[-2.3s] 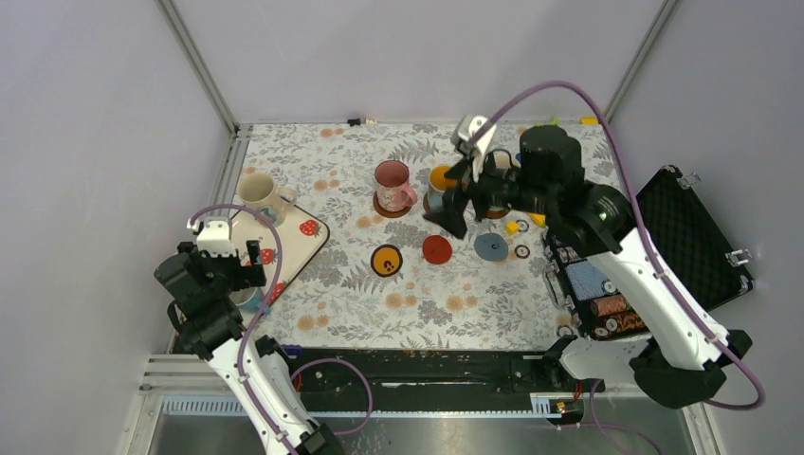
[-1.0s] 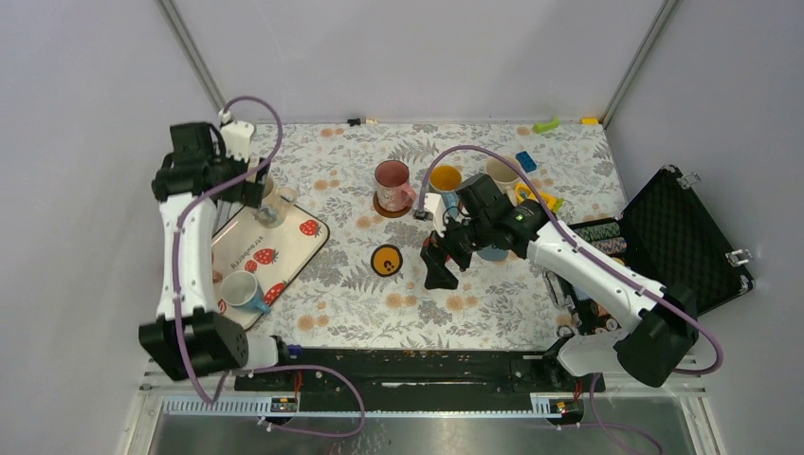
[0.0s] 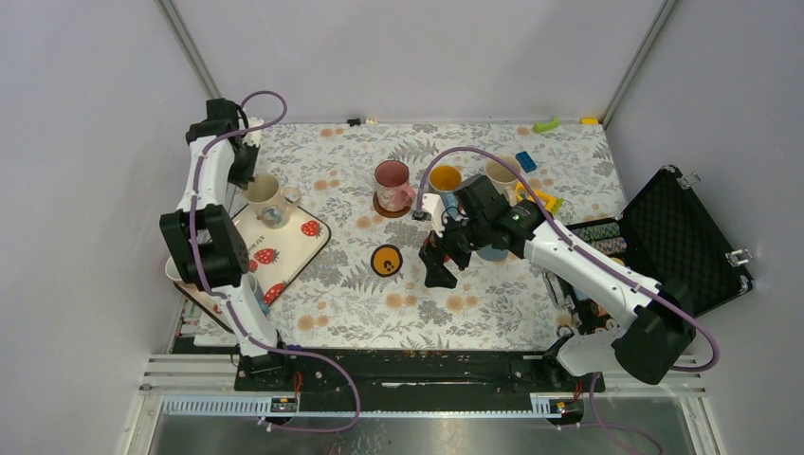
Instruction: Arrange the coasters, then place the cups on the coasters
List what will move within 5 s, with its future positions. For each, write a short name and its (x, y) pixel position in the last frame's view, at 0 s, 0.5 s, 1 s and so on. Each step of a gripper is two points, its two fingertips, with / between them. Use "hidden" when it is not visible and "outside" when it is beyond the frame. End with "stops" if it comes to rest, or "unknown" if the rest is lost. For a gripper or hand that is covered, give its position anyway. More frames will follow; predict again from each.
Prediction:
cream patterned mug: (268, 200) (303, 209) (336, 230) (363, 225) (392, 223) (400, 232) (407, 236) (406, 237) (400, 235) (391, 235) (372, 265)
robot's left gripper: (245, 186)/(246, 186) (315, 200)/(316, 201) (332, 207)/(333, 208) (336, 168)/(336, 168) (339, 188)/(357, 202) (357, 191)/(379, 209) (371, 201)/(391, 219) (379, 213)/(398, 229) (377, 216)/(395, 232) (352, 203)/(374, 221) (264, 211)/(300, 224)
robot's right gripper: (426, 284)/(436, 253) (423, 289)/(430, 259) (424, 288)/(430, 256) (400, 291)/(402, 255) (398, 276)/(405, 238) (408, 252)/(428, 230) (417, 232)/(441, 216) (410, 242)/(430, 229) (406, 237)/(407, 237) (399, 232)/(399, 232) (386, 278)/(386, 278)

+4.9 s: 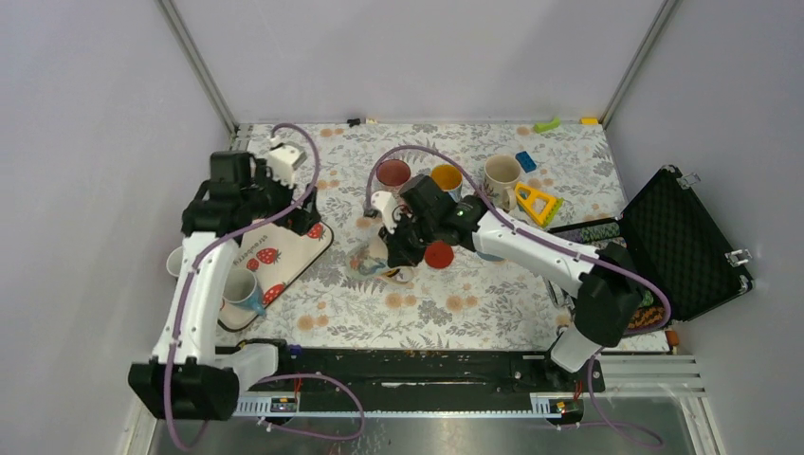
cream patterned mug: (376, 258) (362, 287) (348, 316) (346, 321) (345, 320) (342, 318) (362, 302) (466, 233) (494, 236) (497, 226) (495, 227)
robot's left gripper: (288, 199)/(319, 217) (239, 245)/(276, 246) (226, 247)/(263, 244) stops
robot's right gripper: (390, 263)/(390, 263) (387, 310)/(387, 309) (377, 331)/(375, 325) (373, 336)/(359, 298) (382, 321)/(379, 283) (367, 335)/(367, 304) (381, 304)/(381, 297) (490, 260)/(494, 254) (508, 251)/(513, 246) (509, 239)/(515, 236) (506, 240)/(511, 237)

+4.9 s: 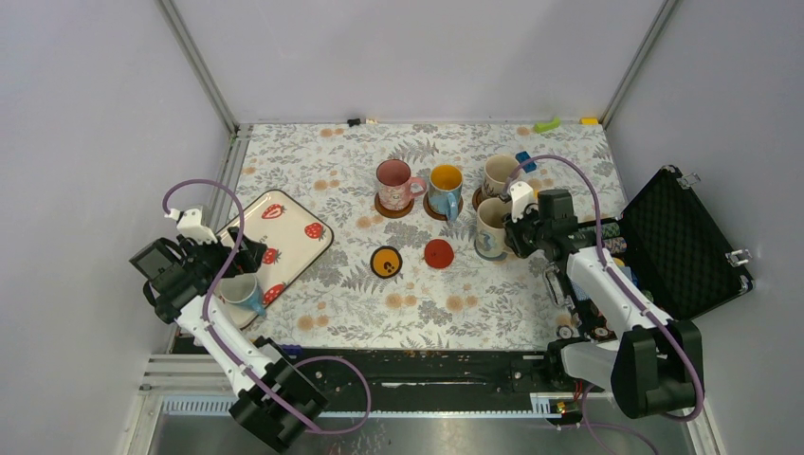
salmon pink mug with white interior: hidden hidden hidden (191, 265) (191, 265) (191, 265) (194, 265) (211, 251) (213, 252) (215, 253) (221, 242)
robot's left gripper: (231, 247)/(264, 244) (231, 247)/(264, 244) (232, 247)/(265, 244) (205, 245)/(242, 242) (217, 258)/(254, 259) (205, 252)/(245, 252) (178, 273)/(216, 267) (204, 258)/(205, 258) (228, 191)/(238, 193) (213, 242)/(240, 240) (220, 245)/(228, 244)
robot's right gripper: (506, 241)/(511, 237) (498, 247)/(522, 229) (512, 206)/(546, 178) (425, 279)/(432, 244) (416, 344)/(409, 307) (416, 344)/(410, 308) (416, 341)/(412, 305) (416, 340)/(413, 305) (390, 302)/(387, 261) (392, 308)/(389, 268) (390, 309)/(388, 270)

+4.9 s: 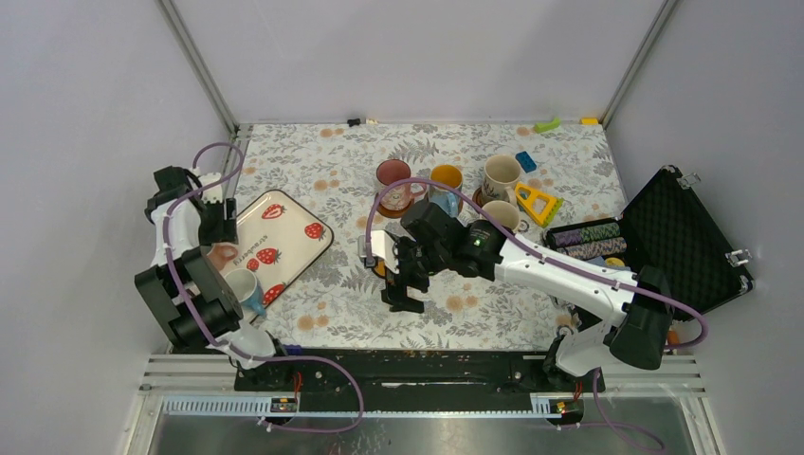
salmon pink mug with white interior: (216, 253) (236, 209) (256, 170) (276, 194) (295, 217) (296, 220) (296, 222) (329, 237) (369, 255) (403, 277) (407, 277)
robot's left gripper: (211, 243)/(235, 241) (229, 237)/(230, 237) (266, 166)/(268, 166) (309, 196)/(310, 196) (317, 207)/(318, 207) (314, 209)/(316, 209) (315, 215)/(317, 215) (311, 213)/(313, 213) (267, 197)/(307, 204) (254, 250)/(295, 262) (246, 247)/(287, 254)
robot's right gripper: (390, 309)/(388, 270) (389, 311)/(387, 271) (368, 298)/(364, 256) (338, 285)/(340, 245) (323, 267)/(330, 236) (332, 270)/(334, 238) (336, 269)/(333, 224) (317, 235)/(318, 232) (362, 248)/(363, 242) (430, 283)/(431, 278) (429, 294)/(429, 288)

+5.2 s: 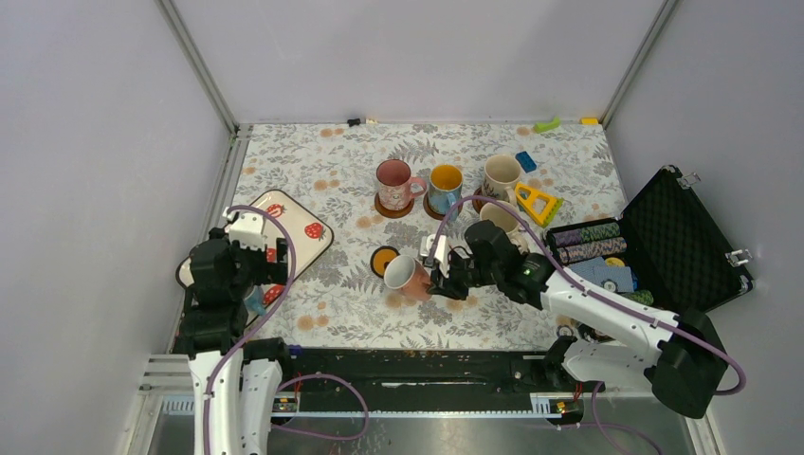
salmon pink mug with white interior: (408, 277) (413, 270) (420, 265) (420, 265) (420, 264) (422, 261) (424, 259) (429, 266) (428, 274) (418, 271) (406, 263)
robot's right gripper: (426, 289)/(427, 284) (429, 285)/(430, 280) (436, 276)/(437, 271) (435, 275)/(437, 271) (433, 275)/(435, 270) (434, 273)/(436, 269) (436, 272)/(438, 268) (444, 276)/(445, 271) (441, 282)/(442, 278) (444, 288)/(447, 278) (445, 277)/(451, 261)

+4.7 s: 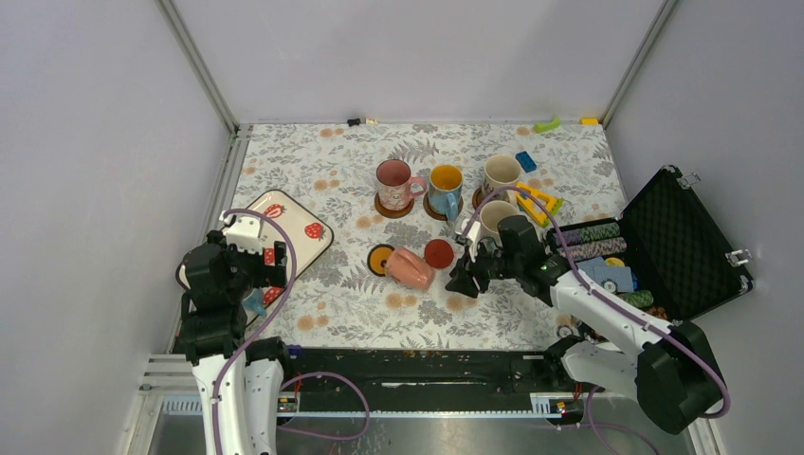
salmon pink mug with white interior: (408, 268) (404, 259) (407, 253) (415, 247) (419, 243) (427, 245) (440, 251) (445, 249) (450, 246) (451, 241) (449, 235)
orange coaster with black rim: (382, 260) (372, 253) stops
robot's right gripper: (445, 287)/(449, 275) (428, 243)/(436, 222) (399, 243)/(410, 228) (406, 251)/(420, 229) (392, 243)/(387, 209) (416, 247)/(402, 223) (416, 248)/(416, 248) (425, 253)/(409, 231) (443, 239)/(429, 215) (459, 260)/(453, 250) (440, 251)/(439, 249)

